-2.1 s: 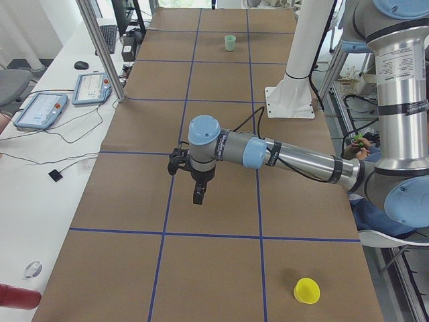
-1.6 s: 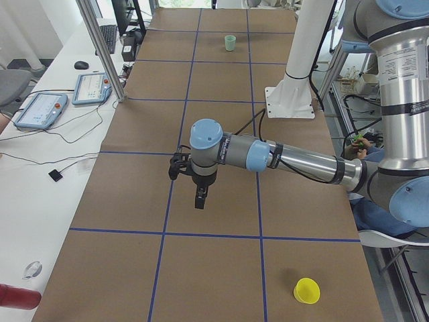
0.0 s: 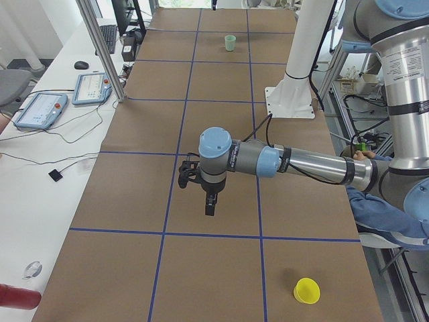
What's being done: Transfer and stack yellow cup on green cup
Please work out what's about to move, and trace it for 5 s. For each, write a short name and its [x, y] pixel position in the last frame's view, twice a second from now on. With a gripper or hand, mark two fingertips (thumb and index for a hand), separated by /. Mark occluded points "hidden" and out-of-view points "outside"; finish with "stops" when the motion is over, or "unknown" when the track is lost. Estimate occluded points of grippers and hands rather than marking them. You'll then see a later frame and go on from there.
robot's left gripper: [211, 213]/[214, 191] [216, 212]/[212, 190] [221, 211]/[212, 193] [226, 219]/[210, 206] [249, 234]/[227, 230] [280, 250]/[255, 254] [295, 262]/[272, 267] [304, 272]/[281, 278] [313, 273]/[290, 280] [315, 282]/[293, 289] [317, 290]/[294, 297]
robot's right gripper: [215, 13]/[216, 8] [215, 13]/[216, 8] [216, 14]/[216, 9] [217, 16]/[217, 12] [217, 17]/[216, 13] stops

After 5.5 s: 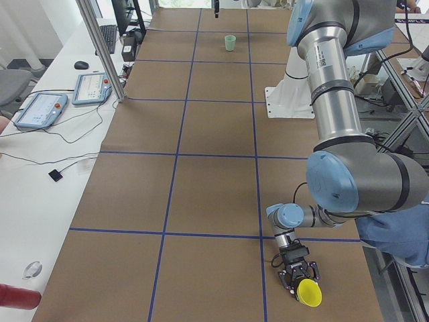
yellow cup: [309, 292] [305, 299] [300, 305] [296, 312] [239, 263] [175, 208] [155, 148] [166, 109] [184, 94] [202, 80] [210, 76]
hand on the left: outside outside outside [348, 160]/[343, 156] [351, 161]/[345, 156] [354, 162]/[346, 156] [354, 162]/[347, 156] [354, 163]/[349, 157] [356, 164]/[351, 159] [358, 166]/[353, 161] [359, 167]/[354, 162]
robot's left gripper: [315, 295]/[298, 300] [321, 306]/[302, 311] [317, 314]/[298, 317] [303, 318]/[283, 319] [238, 293]/[221, 289] [175, 230]/[166, 221] [153, 153]/[153, 142] [169, 108]/[174, 99] [187, 92]/[194, 85] [201, 83]/[210, 82] [208, 83]/[218, 81]
robot's right gripper: [218, 20]/[217, 16] [217, 20]/[216, 16] [216, 20]/[216, 17] [215, 21]/[215, 18] [215, 22]/[215, 19] [212, 21]/[212, 18] [207, 19]/[207, 17] [202, 18]/[200, 16] [196, 29]/[196, 27] [201, 45]/[202, 42] [208, 56]/[210, 54]

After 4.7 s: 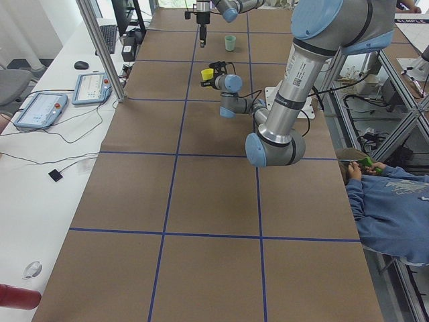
yellow cup: [208, 75] [211, 76] [215, 74] [218, 72] [219, 70] [220, 69] [221, 68] [215, 54] [213, 41] [217, 31] [222, 29]
robot's left gripper: [203, 82]/[213, 81] [208, 83]/[218, 81] [212, 81]/[222, 79] [215, 79]/[225, 77] [216, 76]/[226, 75] [216, 76]/[226, 74] [217, 73]/[228, 72] [214, 72]/[228, 69] [214, 70]/[228, 67] [207, 70]/[221, 67] [202, 71]/[216, 68]
robot's right gripper: [203, 48]/[204, 46] [211, 59]/[213, 57] [218, 66]/[218, 63] [219, 68]/[220, 65] [222, 70]/[222, 66] [223, 71]/[223, 69] [223, 71]/[223, 70] [219, 59]/[219, 59] [213, 41]/[213, 41] [219, 32]/[219, 32] [225, 30]/[225, 30]

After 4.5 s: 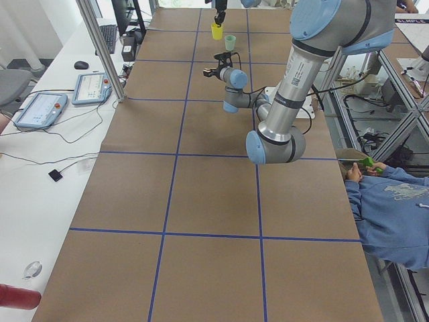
yellow cup: [217, 31] [222, 29] [225, 29] [226, 30] [228, 31] [229, 33] [229, 36] [230, 38] stops
robot's left gripper: [207, 70]/[221, 67] [202, 71]/[216, 68] [202, 71]/[216, 68] [202, 72]/[216, 69] [202, 72]/[216, 68] [202, 71]/[216, 68] [202, 71]/[216, 68] [202, 71]/[216, 68] [202, 72]/[216, 68] [186, 86]/[200, 82] [164, 123]/[175, 116]
robot's right gripper: [219, 32]/[220, 32] [225, 30]/[226, 29] [228, 29]/[229, 29] [230, 30]/[230, 30] [231, 31]/[232, 31] [233, 32]/[233, 31] [233, 32]/[233, 32] [233, 33]/[233, 33] [231, 35]/[234, 31] [227, 35]/[232, 29] [222, 33]/[227, 28]

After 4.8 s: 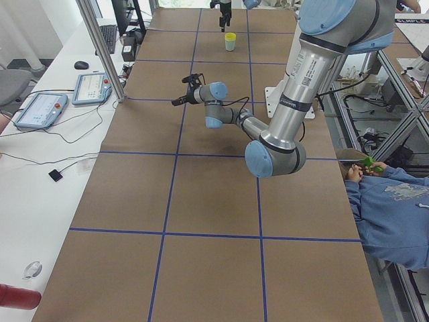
robot's left gripper: [173, 104]/[185, 98] [148, 153]/[159, 145] [135, 192]/[141, 175] [144, 205]/[153, 184] [164, 213]/[173, 190] [182, 225]/[189, 202] [184, 228]/[191, 204] [184, 228]/[191, 204] [183, 224]/[187, 200] [182, 220]/[186, 196] [180, 219]/[185, 195]
robot's right gripper: [224, 34]/[229, 28] [219, 33]/[224, 28] [212, 31]/[217, 26] [206, 24]/[209, 19] [207, 17]/[209, 12] [207, 13]/[209, 8] [211, 12]/[213, 7] [212, 14]/[213, 9] [212, 17]/[213, 11] stops

